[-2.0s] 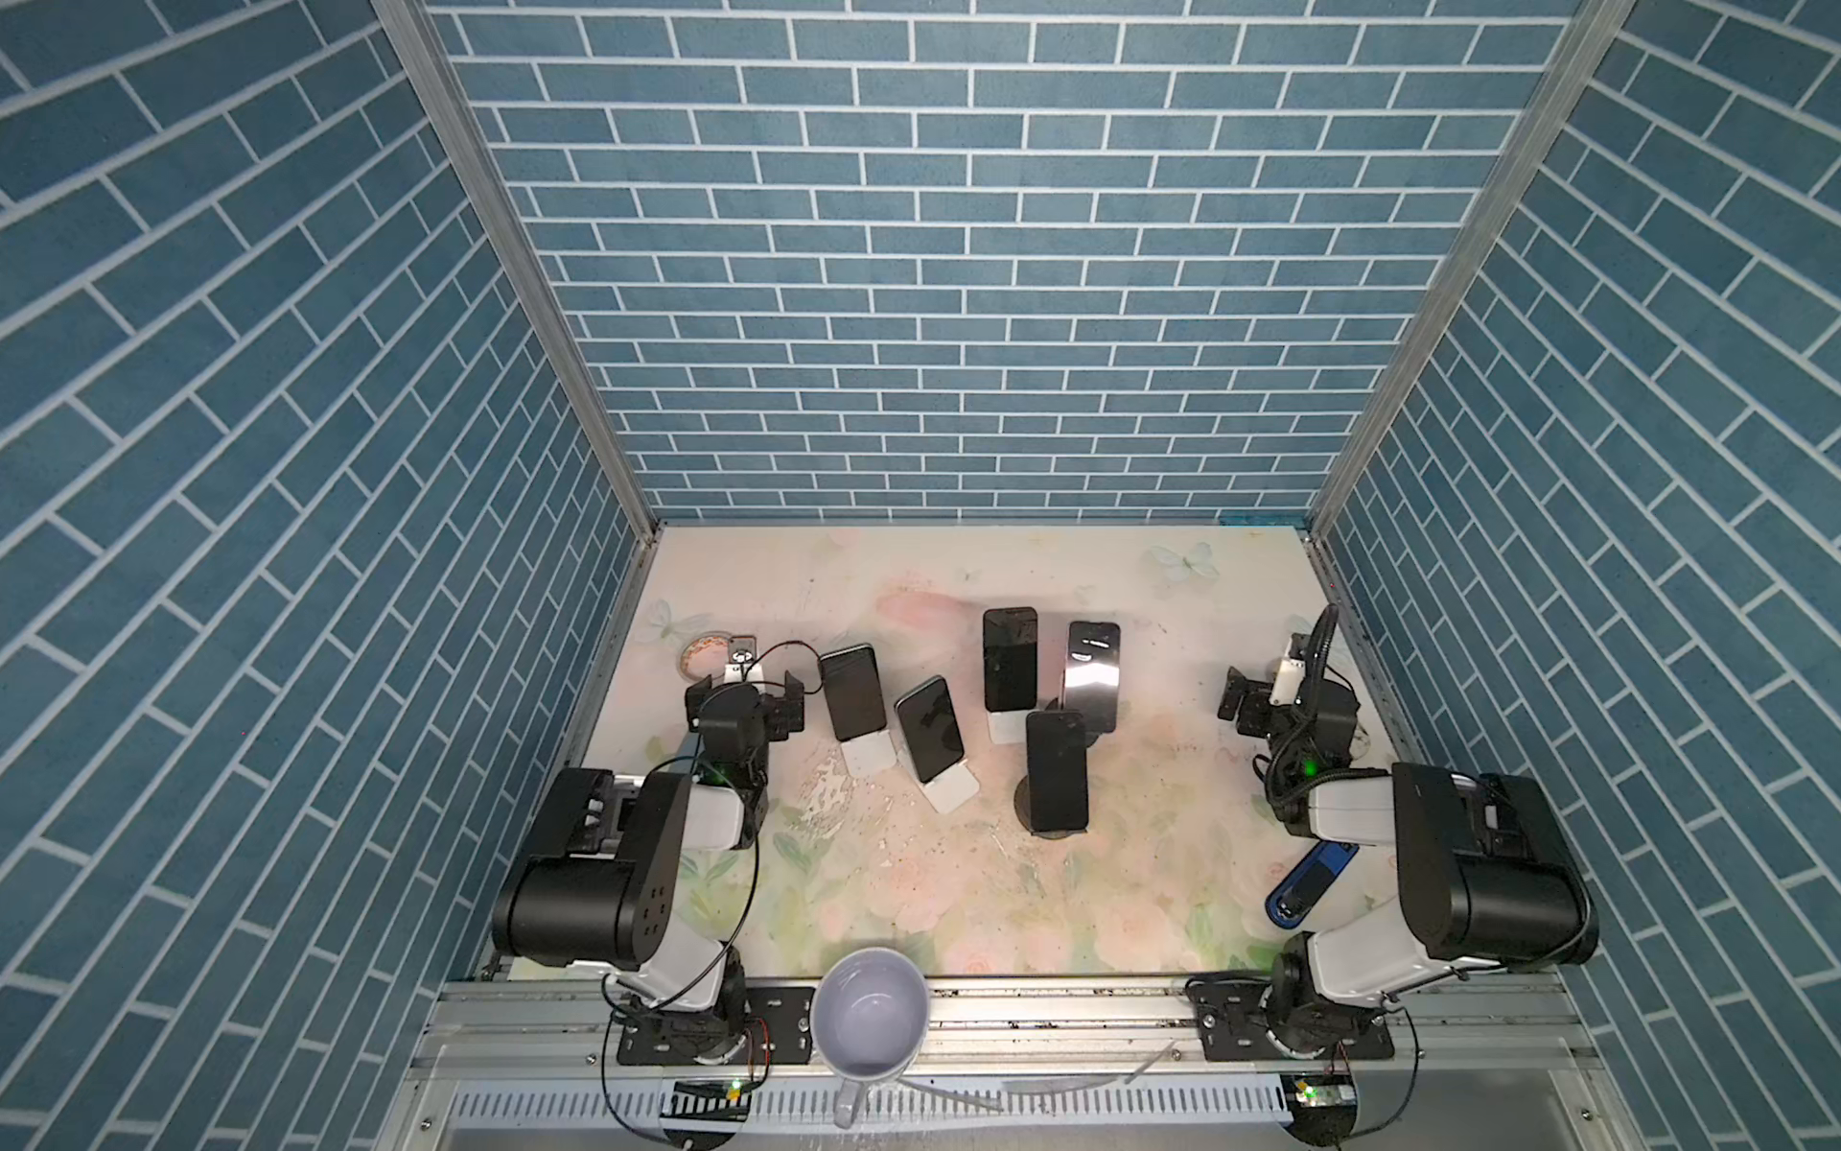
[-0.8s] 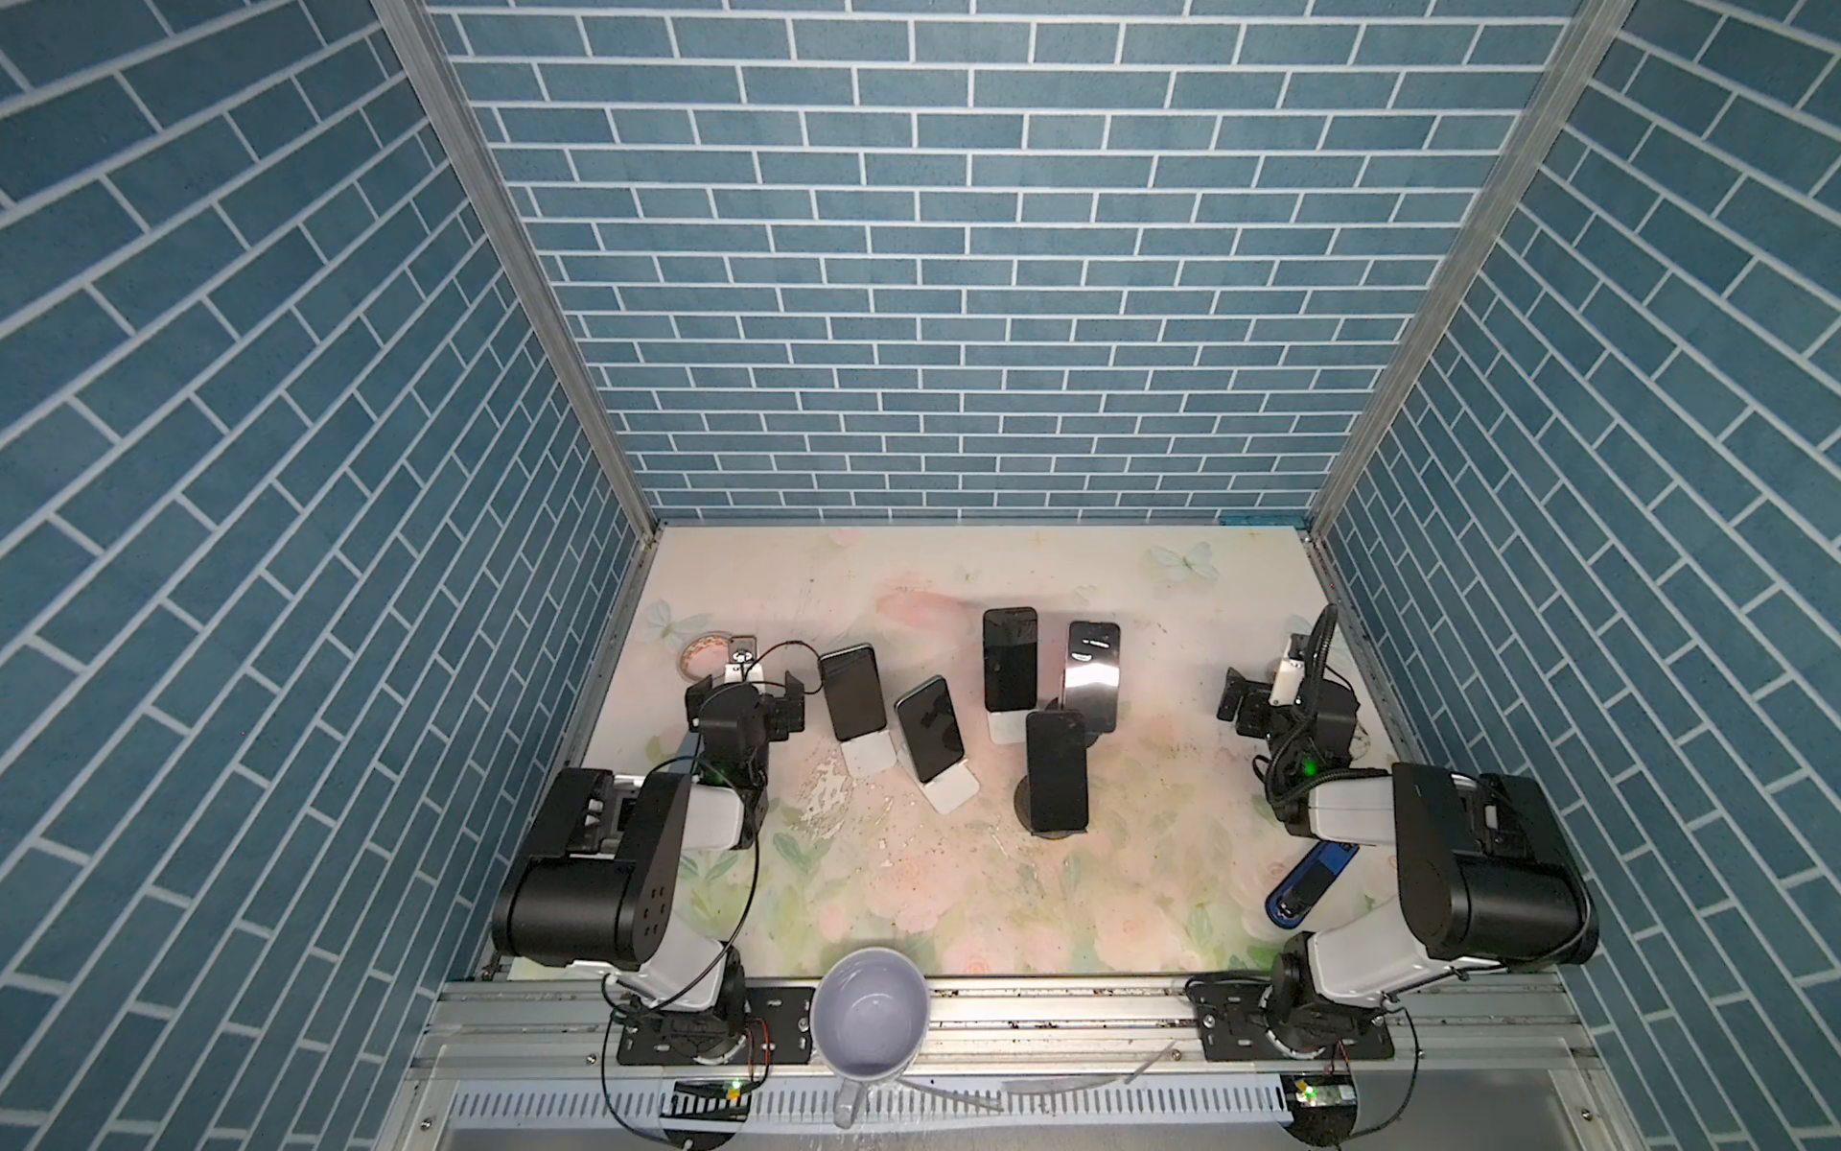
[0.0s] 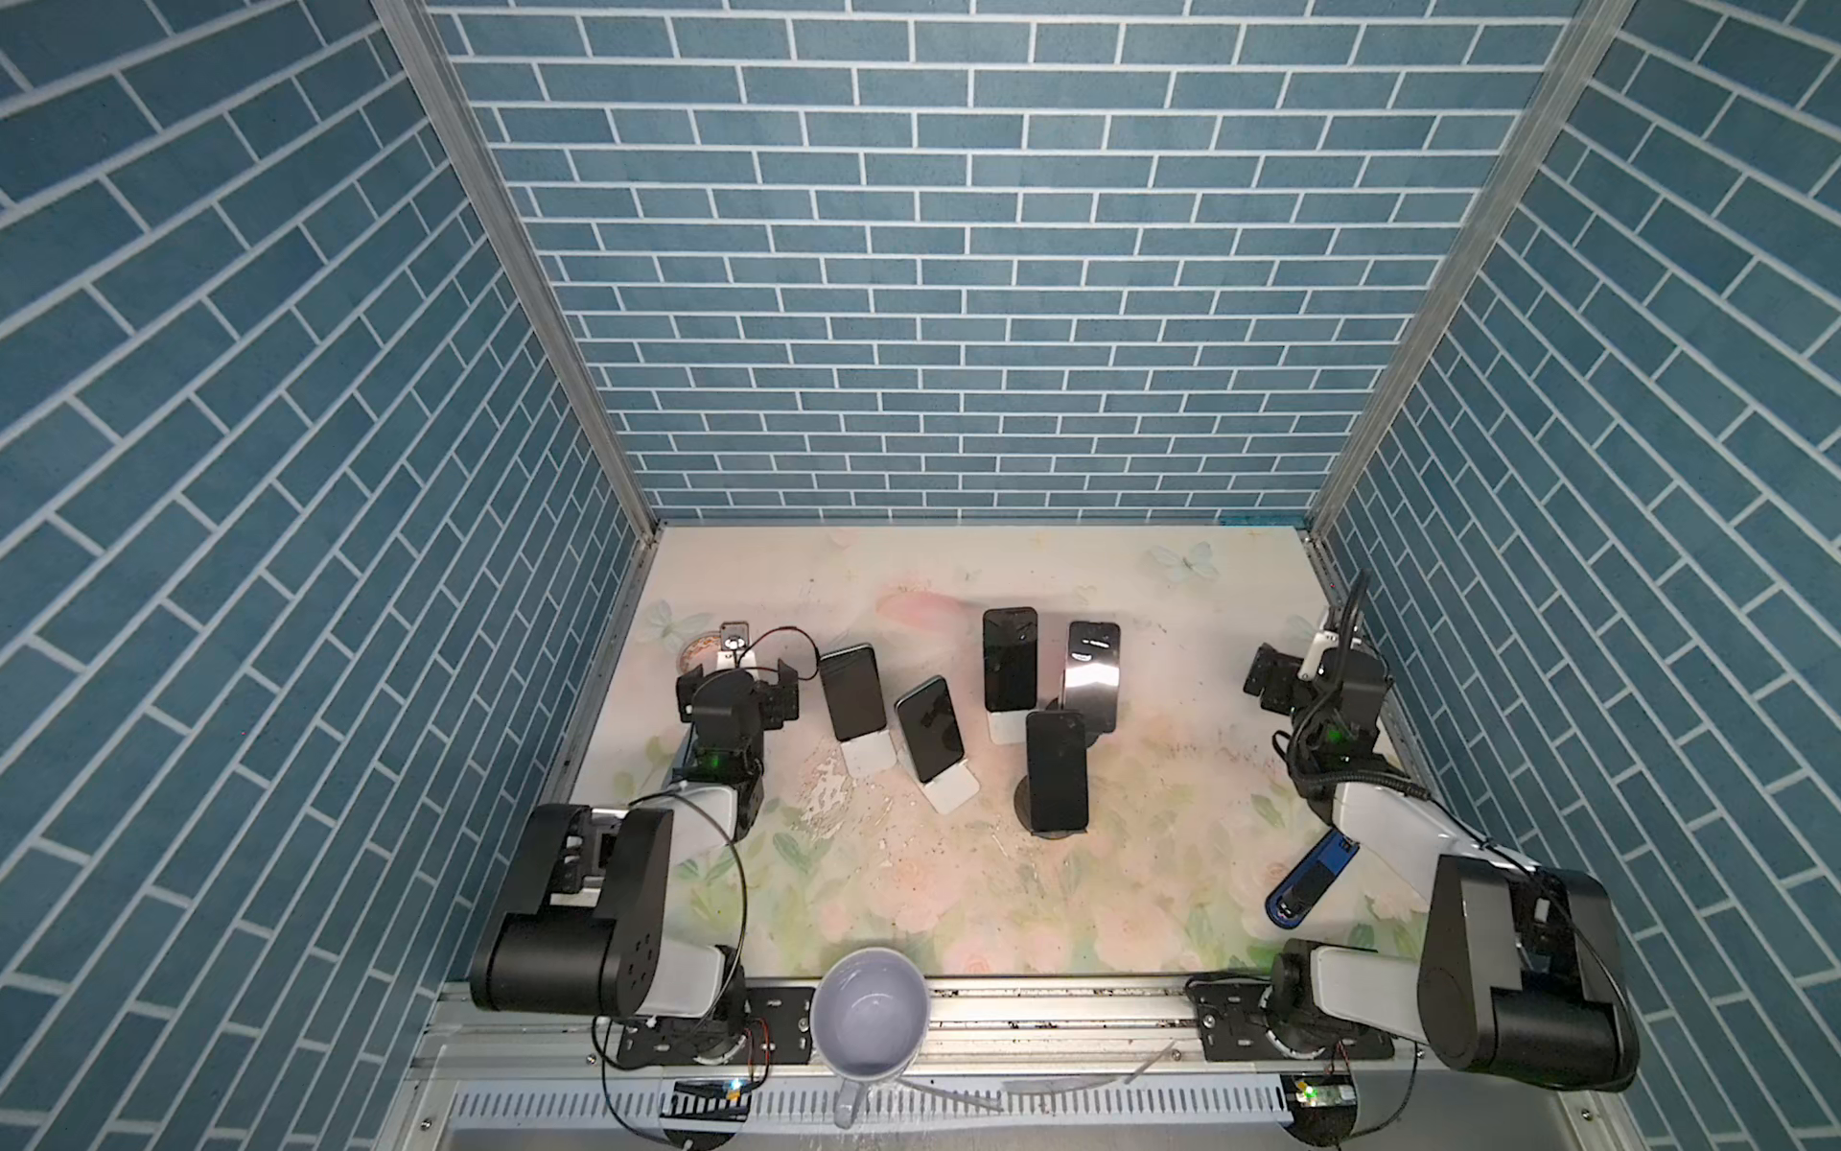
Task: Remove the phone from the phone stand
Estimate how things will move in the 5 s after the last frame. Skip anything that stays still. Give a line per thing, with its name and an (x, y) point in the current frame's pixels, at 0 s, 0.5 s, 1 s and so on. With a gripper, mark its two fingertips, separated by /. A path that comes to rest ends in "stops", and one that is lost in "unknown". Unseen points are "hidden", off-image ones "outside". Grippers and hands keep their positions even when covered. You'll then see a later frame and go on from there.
glossy dark smartphone: (1090, 676) (1090, 676) (1090, 676) (1090, 676) (1090, 676) (1090, 676) (1090, 676) (1085, 676) (1093, 663) (1179, 659) (1181, 691)
robot's left gripper: (703, 668)/(777, 664) (671, 656)/(750, 636) (689, 670)/(769, 642) (756, 665)/(830, 648) (815, 648)/(877, 646) stops
robot's right gripper: (1262, 647)/(1334, 665) (1216, 621)/(1286, 645) (1154, 656)/(1225, 669) (1109, 643)/(1177, 653) (1070, 644)/(1137, 650) (1060, 638)/(1126, 644) (1061, 638)/(1118, 644) (1055, 643)/(1104, 647) (1061, 627)/(1112, 630) (1152, 610)/(1205, 622) (1154, 667)/(1204, 672)

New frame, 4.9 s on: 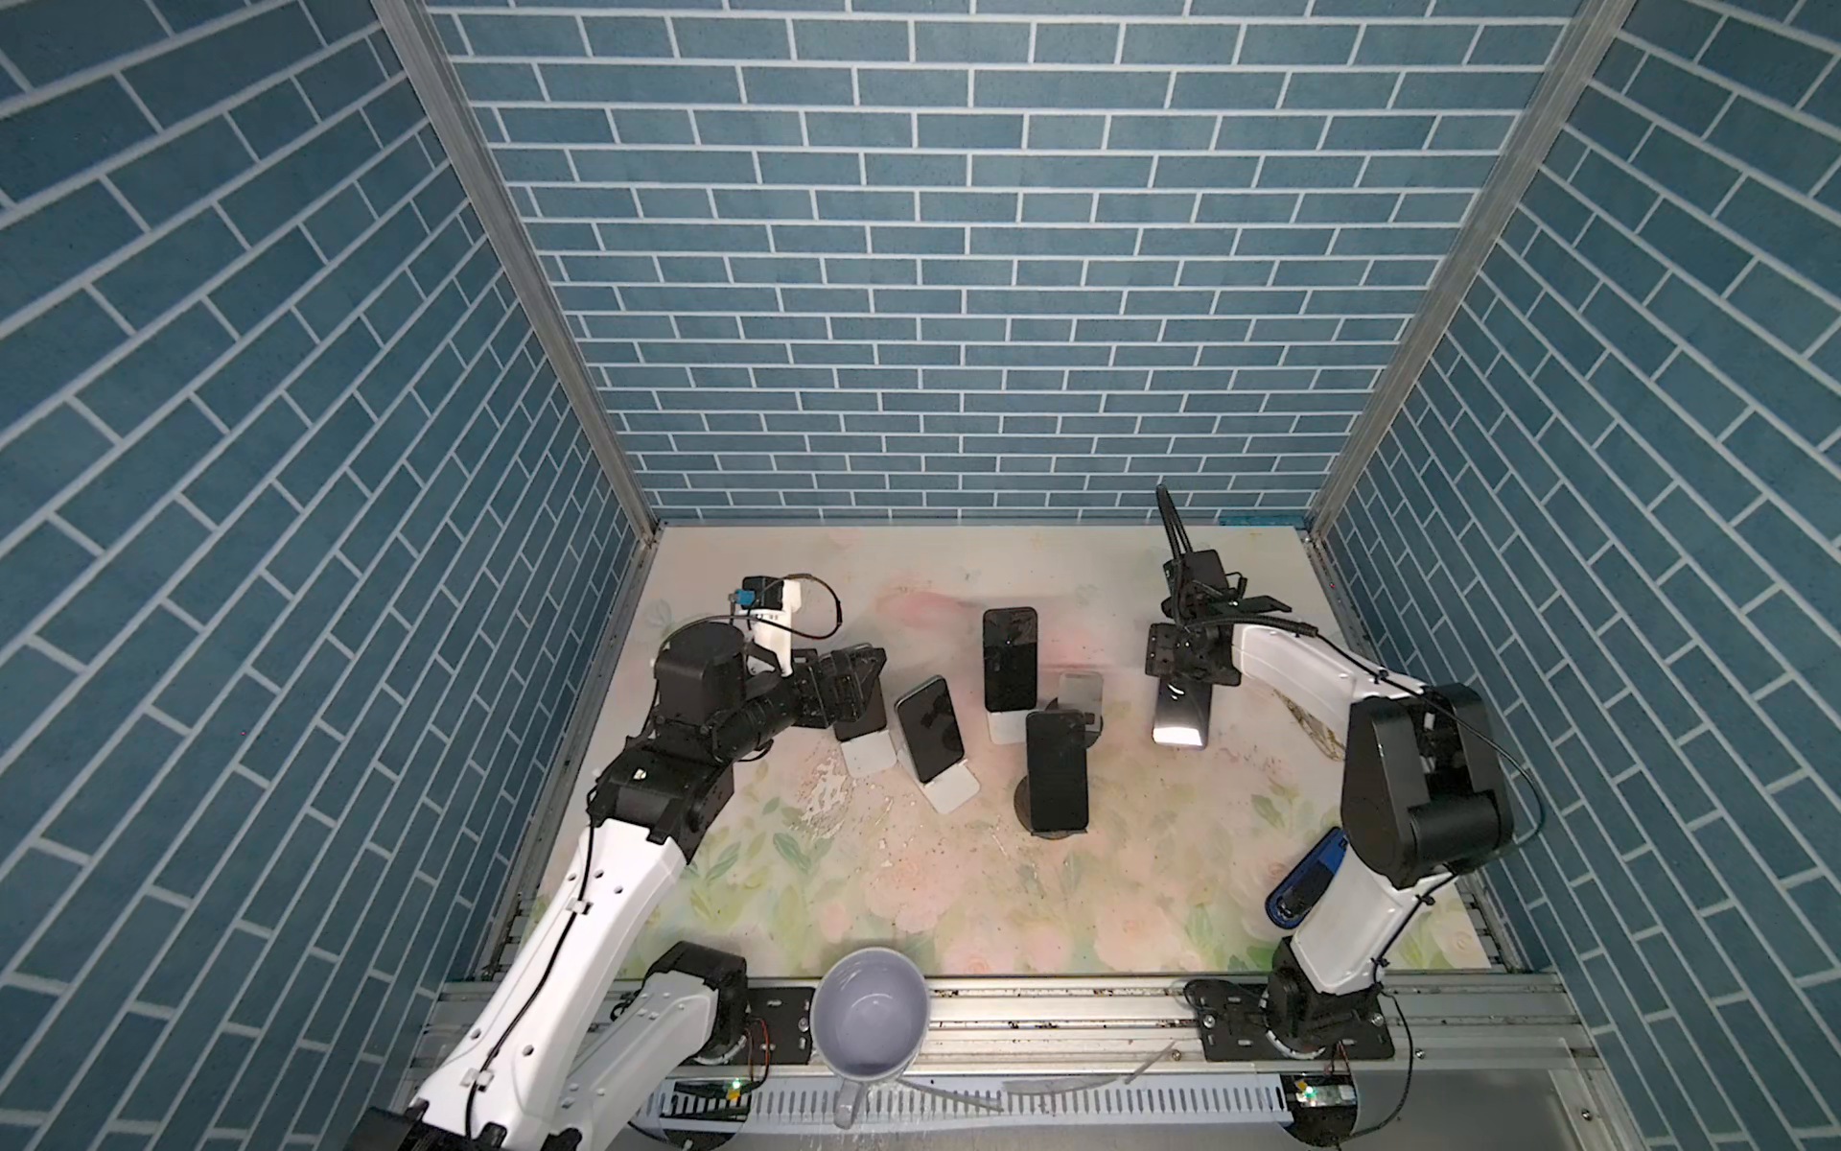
glossy dark smartphone: (1185, 693) (1156, 673) (1142, 659) stops
robot's right gripper: (1158, 659)/(1208, 665) (1129, 641)/(1175, 641) (1110, 633)/(1154, 632) (1107, 631)/(1151, 630) (1107, 631)/(1150, 630) (1106, 630)/(1150, 629) (1106, 630)/(1151, 629) (1104, 630)/(1152, 629) (1122, 609)/(1175, 613) (1084, 640)/(1146, 639) (1081, 661)/(1154, 658)

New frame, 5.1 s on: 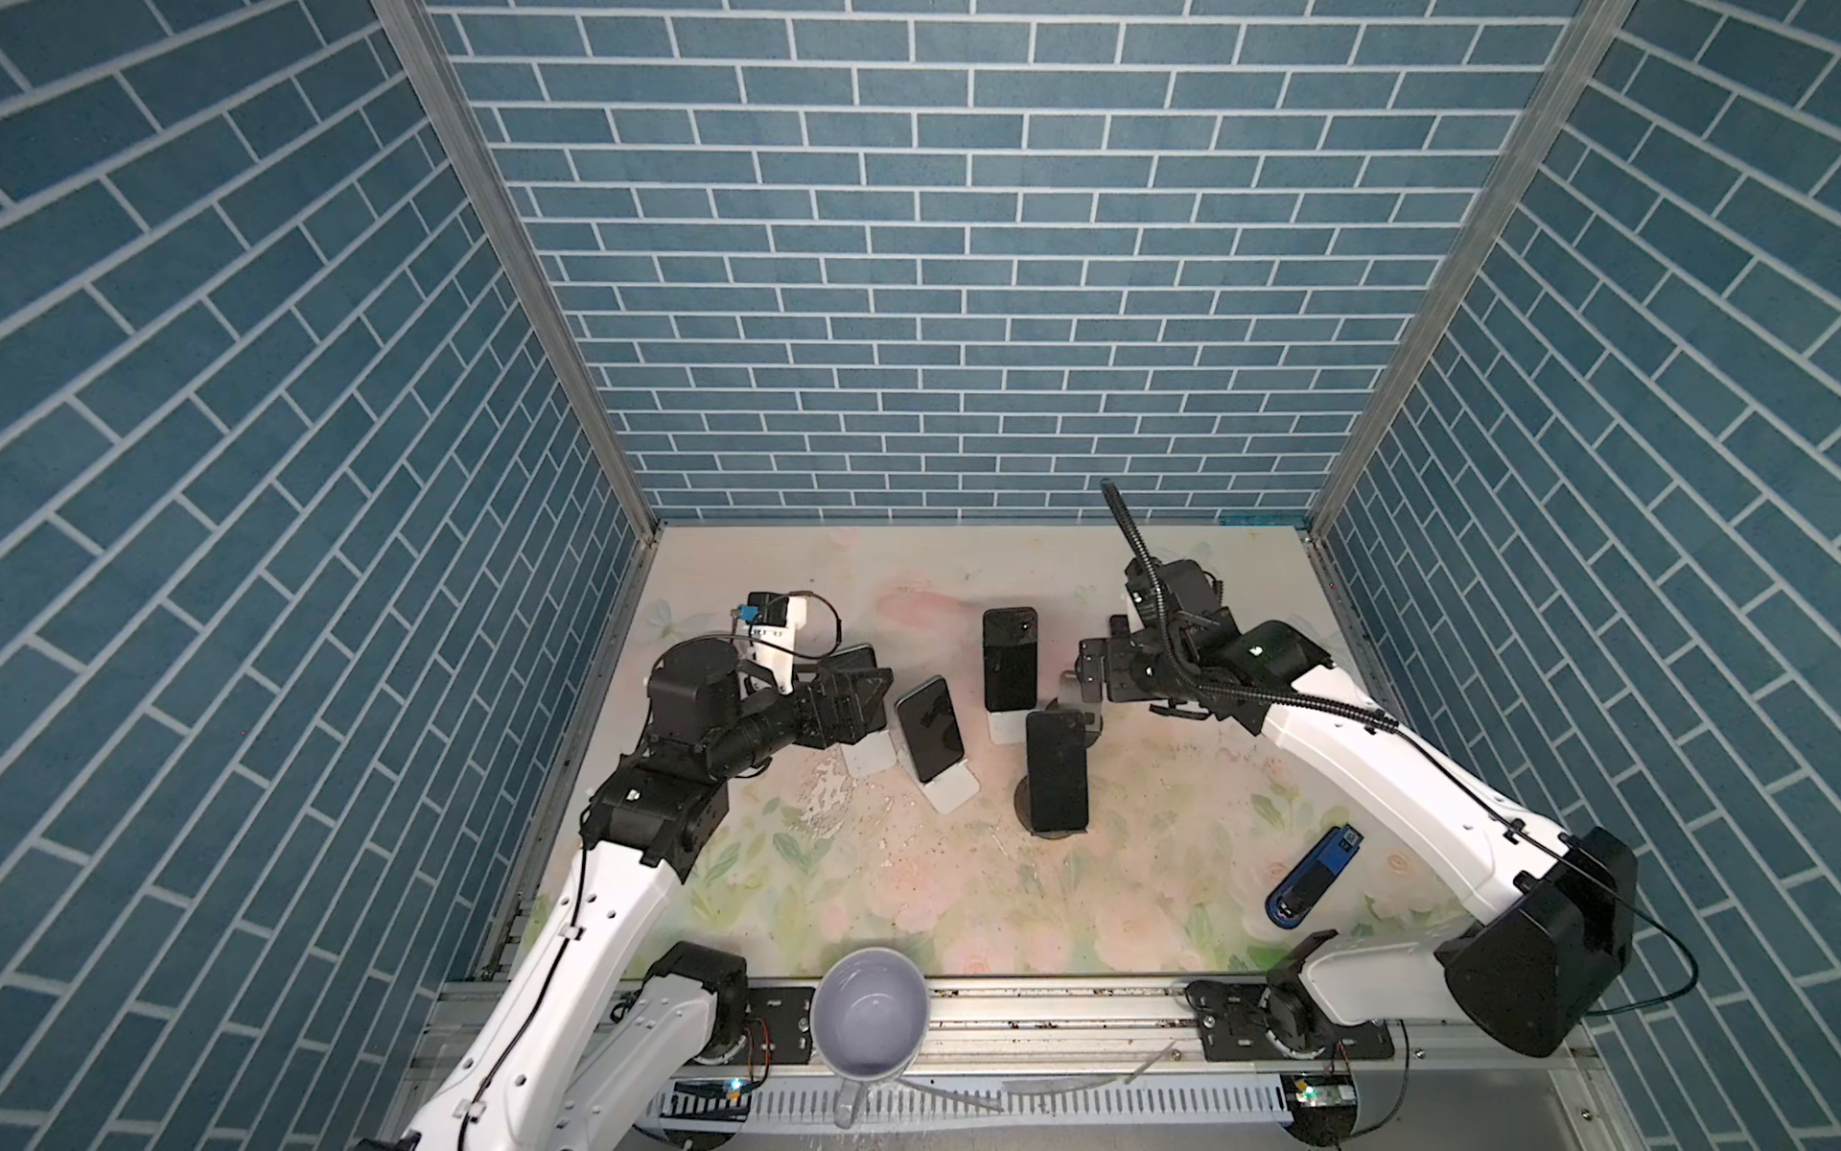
black smartphone: (1056, 771) (1056, 771) (1056, 771) (1056, 771) (1056, 771) (1062, 755) (1102, 713) (1173, 717) (1180, 768) (1167, 781) (1161, 776)
robot's right gripper: (1077, 668)/(1150, 664) (1040, 715)/(1117, 705) (1016, 753)/(1091, 742) (1017, 767)/(1086, 758) (1023, 768)/(1078, 762) (1022, 763)/(1077, 752) (1073, 690)/(1130, 688) (1150, 717)/(1208, 719) (1141, 759)/(1195, 762) (1135, 774)/(1188, 776) (1131, 770)/(1183, 771)

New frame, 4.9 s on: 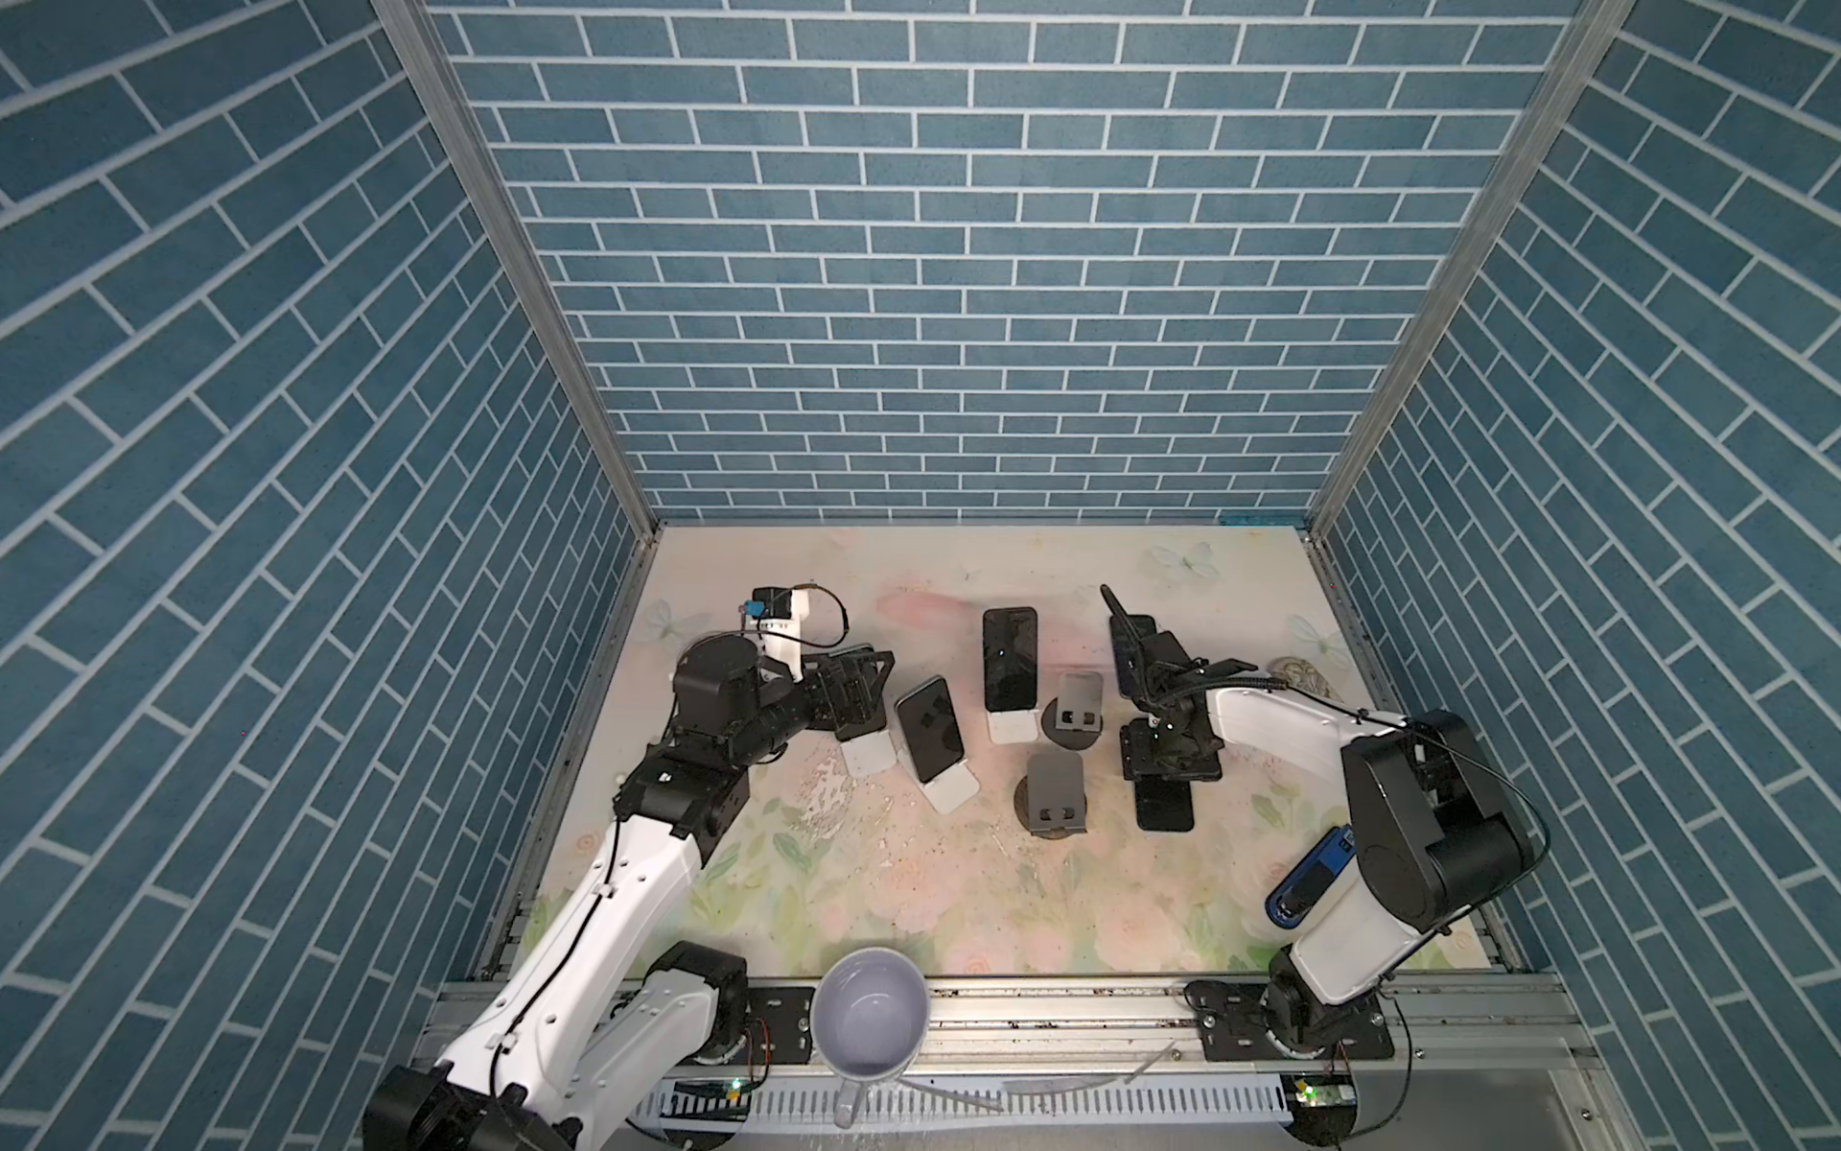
grey round-base phone stand: (1053, 791) (1053, 791) (1053, 791) (1053, 791) (1053, 791) (1053, 791) (1053, 791) (1052, 791) (1051, 790) (1055, 781) (1131, 727)
robot's right gripper: (1132, 772)/(1183, 772) (1129, 767)/(1181, 767) (1128, 767)/(1182, 767) (1128, 766)/(1184, 766) (1122, 709)/(1191, 711) (1060, 725)/(1131, 718) (1019, 745)/(1092, 736) (1008, 762)/(1080, 753) (1018, 764)/(1070, 759) (1024, 759)/(1074, 752) (1122, 674)/(1176, 678)

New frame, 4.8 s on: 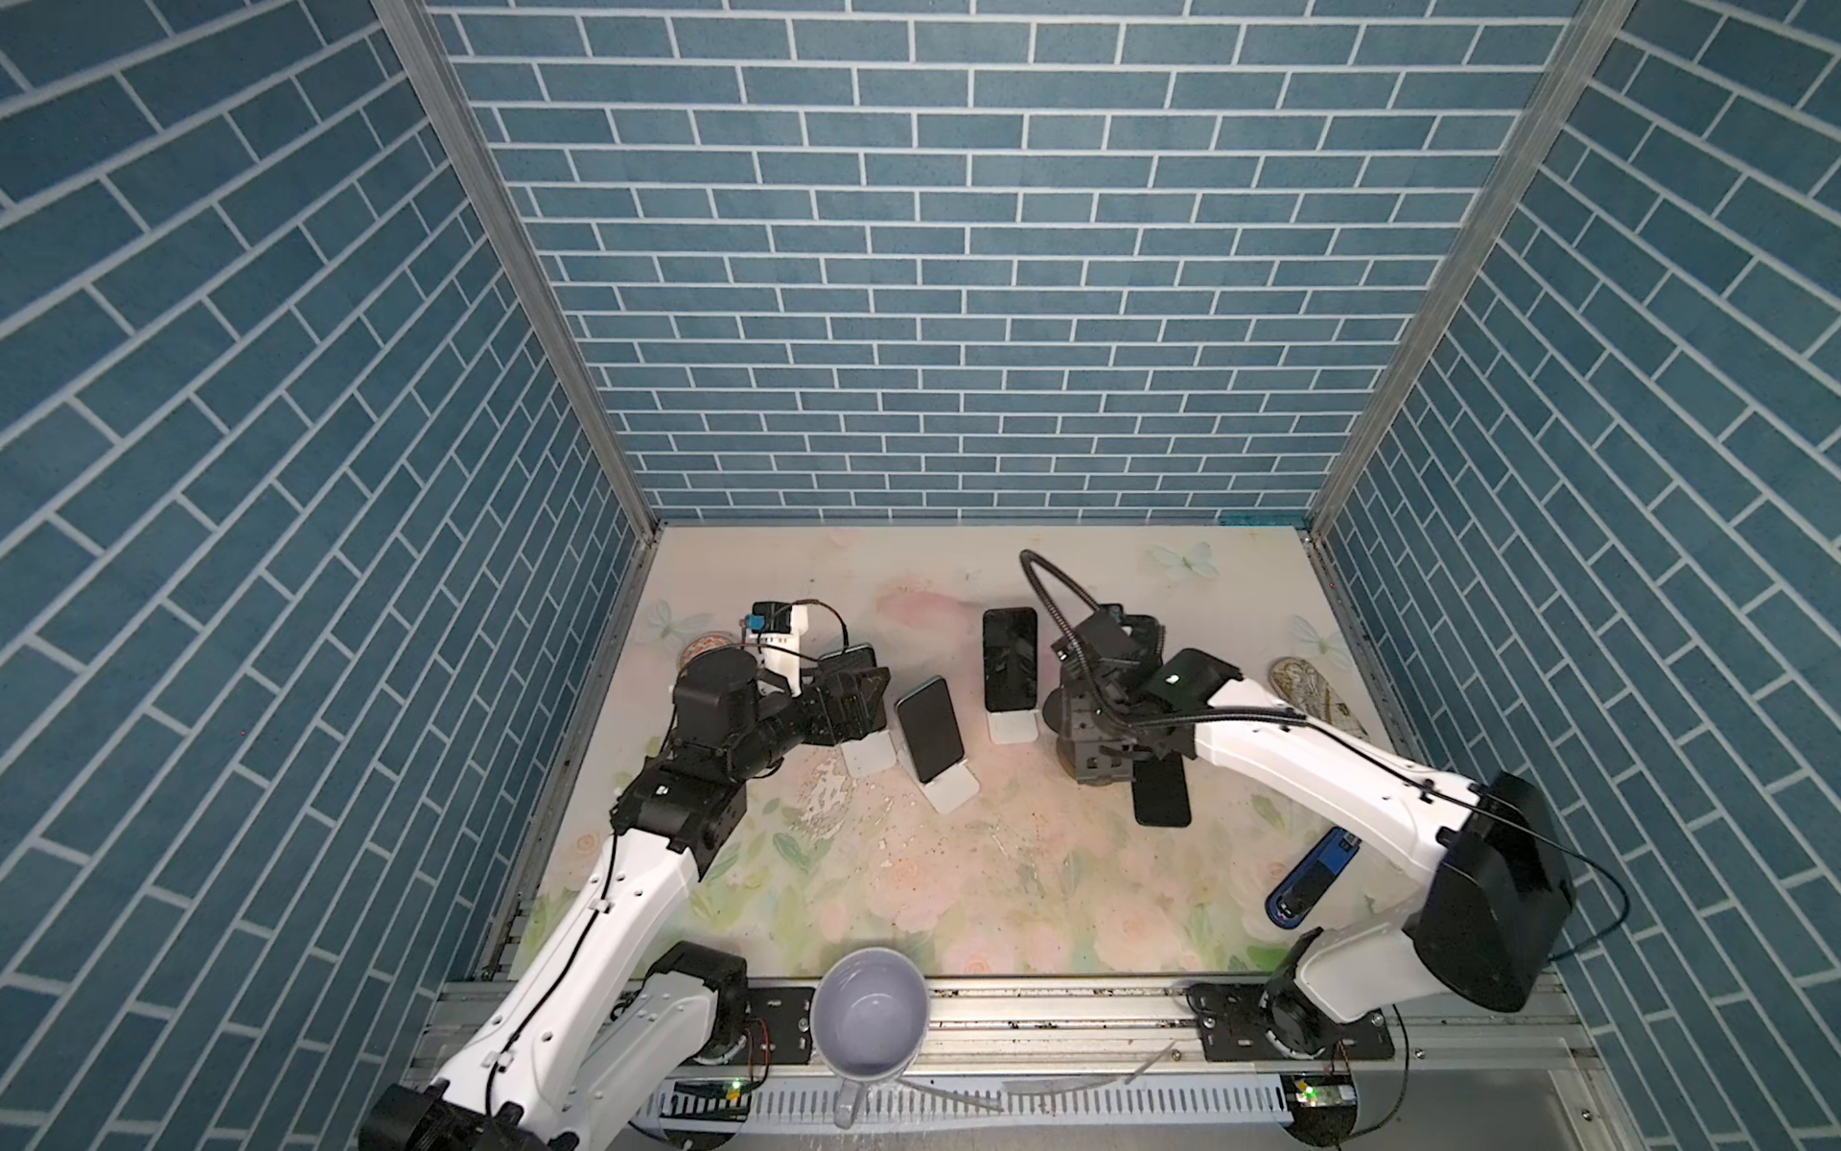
grey round-base phone stand: (1096, 740) (1182, 708) (1219, 695) (1221, 683) stops
robot's right gripper: (1072, 708)/(1124, 707) (1172, 671)/(1226, 677) (1201, 671)/(1251, 681) (1202, 645)/(1249, 654) (1197, 642)/(1251, 653) (1198, 619)/(1268, 634) (1142, 612)/(1213, 620) (1074, 628)/(1143, 628) (1002, 643)/(1068, 632) (981, 637)/(1047, 625) (976, 646)/(1041, 637)

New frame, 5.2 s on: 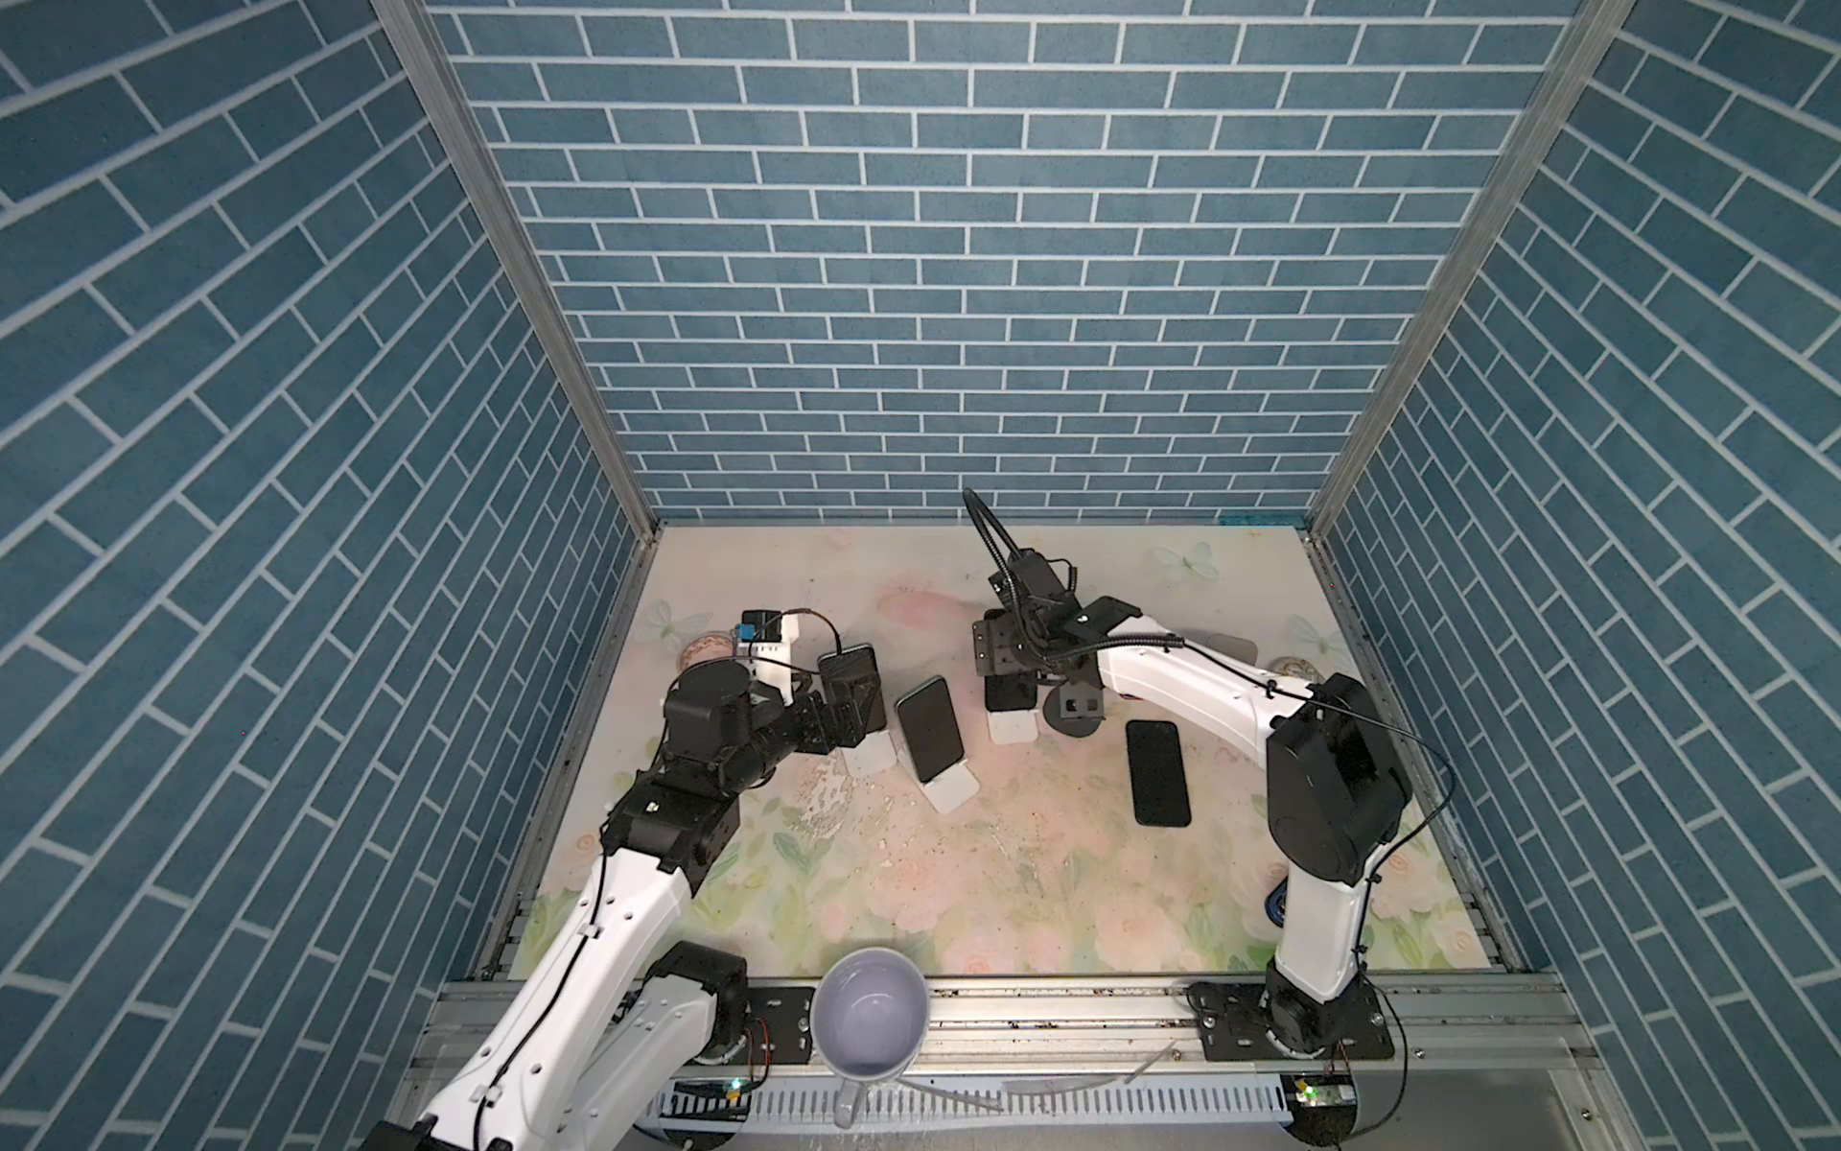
black smartphone: (1010, 659) (1010, 659) (1007, 645) (1028, 668) (1061, 754) (1074, 796) (1082, 816) stops
robot's right gripper: (978, 646)/(1038, 641) (978, 643)/(1027, 640) (972, 634)/(1021, 627) (997, 657)/(1046, 646) (1028, 749)/(1075, 736) (1039, 784)/(1087, 774) (1048, 798)/(1097, 792) (1057, 801)/(1106, 798) (1063, 787)/(1113, 787) stops

